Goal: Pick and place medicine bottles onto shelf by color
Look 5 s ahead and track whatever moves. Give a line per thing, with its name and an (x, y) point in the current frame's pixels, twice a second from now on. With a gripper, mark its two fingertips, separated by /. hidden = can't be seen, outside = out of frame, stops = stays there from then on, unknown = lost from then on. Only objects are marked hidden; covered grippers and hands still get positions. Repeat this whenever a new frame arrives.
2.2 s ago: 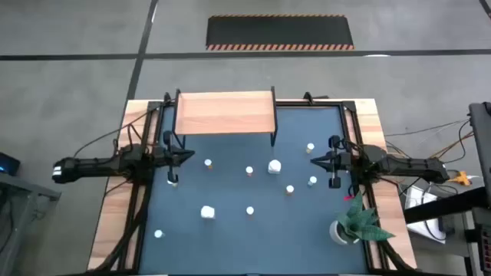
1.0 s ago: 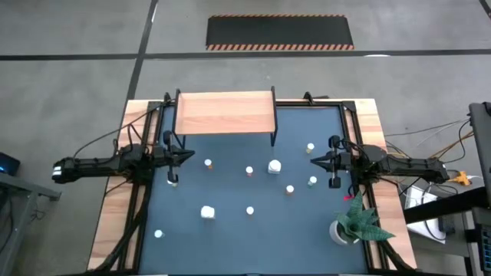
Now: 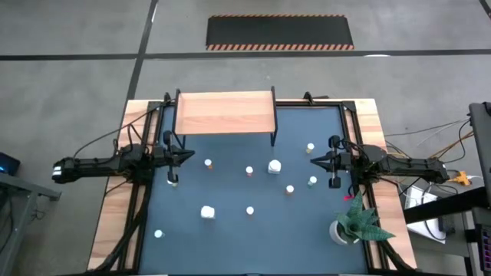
robot's left gripper: (197, 154)/(197, 154) (197, 154)/(197, 154) (197, 154)/(197, 154) (197, 154)/(197, 154) (197, 154)/(197, 154) (192, 150)/(192, 150) (173, 138)/(173, 138) (174, 132)/(174, 132) (203, 126)/(203, 126) (245, 140)/(245, 140) (254, 162)/(254, 162)
robot's right gripper: (310, 163)/(310, 162) (310, 163)/(310, 163) (310, 163)/(310, 163) (310, 163)/(310, 162) (310, 163)/(310, 163) (310, 162)/(310, 162) (310, 161)/(310, 161) (311, 160)/(311, 160) (316, 152)/(316, 152) (324, 147)/(324, 147) (322, 148)/(322, 148)

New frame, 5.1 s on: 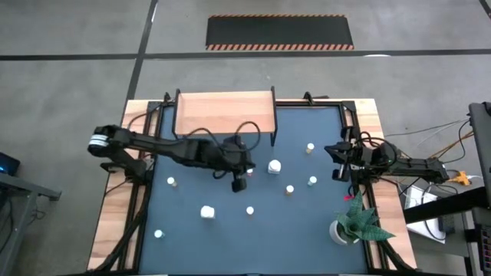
robot's left gripper: (254, 165)/(254, 165) (250, 162)/(252, 173) (249, 162)/(251, 174) (249, 164)/(251, 176) (248, 166)/(250, 175) (250, 167)/(250, 172) (221, 134)/(224, 140) (187, 121)/(191, 123) (188, 121)/(192, 123) (186, 120)/(191, 124) (185, 117)/(194, 123)

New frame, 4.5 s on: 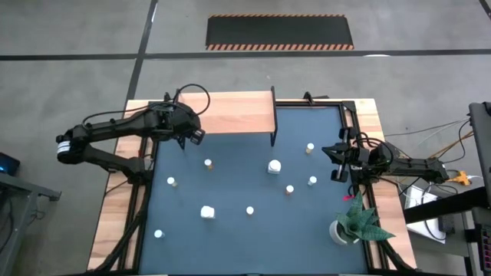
robot's left gripper: (186, 120)/(191, 124) (185, 117)/(194, 123) (188, 117)/(193, 123) (187, 120)/(187, 120) (187, 119)/(188, 120) (187, 116)/(187, 116) (218, 132)/(218, 133) (219, 214)/(219, 214) (209, 214)/(210, 216) (206, 204)/(207, 217) (207, 205)/(208, 219)

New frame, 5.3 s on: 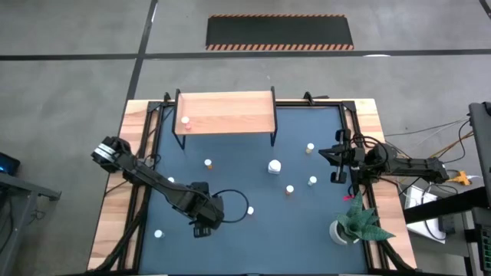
large white medicine bottle: hidden (229, 219) (225, 181) (217, 129) (209, 117) stops
robot's left gripper: (207, 206)/(208, 219) (212, 212)/(213, 220) (229, 177)/(228, 187) (214, 118)/(215, 127) (208, 113)/(209, 121) (208, 114)/(209, 122) (208, 113)/(209, 121) (208, 112)/(209, 122) (209, 109)/(209, 120) (209, 112)/(208, 116) (207, 114)/(207, 114)

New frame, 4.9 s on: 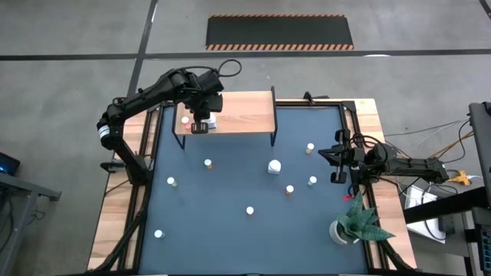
robot's left gripper: (207, 115)/(207, 115) (212, 119)/(212, 119) (239, 176)/(239, 176) (239, 182)/(239, 182) (233, 172)/(233, 173) (225, 169)/(225, 169) (224, 166)/(224, 167) (220, 161)/(220, 161) (214, 157)/(214, 157) stops
robot's right gripper: (316, 153)/(316, 153) (315, 153)/(315, 153) (313, 155)/(313, 155) (319, 148)/(319, 148) (303, 145)/(303, 145) (297, 144)/(297, 144) (317, 148)/(317, 148) (304, 145)/(311, 141) (303, 146)/(310, 141) (303, 149)/(310, 144) (304, 148)/(307, 146)

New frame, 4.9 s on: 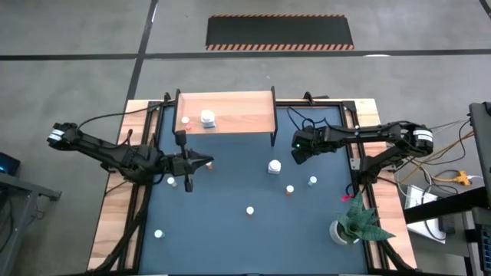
robot's left gripper: (214, 158)/(214, 158) (214, 158)/(214, 158) (215, 153)/(215, 153) (215, 152)/(215, 152) (215, 152)/(215, 152) (215, 152)/(215, 152) (215, 152)/(215, 152) (215, 152)/(215, 152) (215, 152)/(215, 152) (215, 152)/(215, 153) (214, 145)/(214, 145)
robot's right gripper: (303, 149)/(307, 146) (307, 142)/(312, 139) (299, 140)/(302, 136) (269, 137)/(271, 132) (258, 132)/(260, 127) (260, 120)/(262, 116) (259, 120)/(261, 115) (259, 119)/(261, 114) (259, 120)/(262, 112) (261, 115)/(265, 107) (265, 111)/(268, 103)

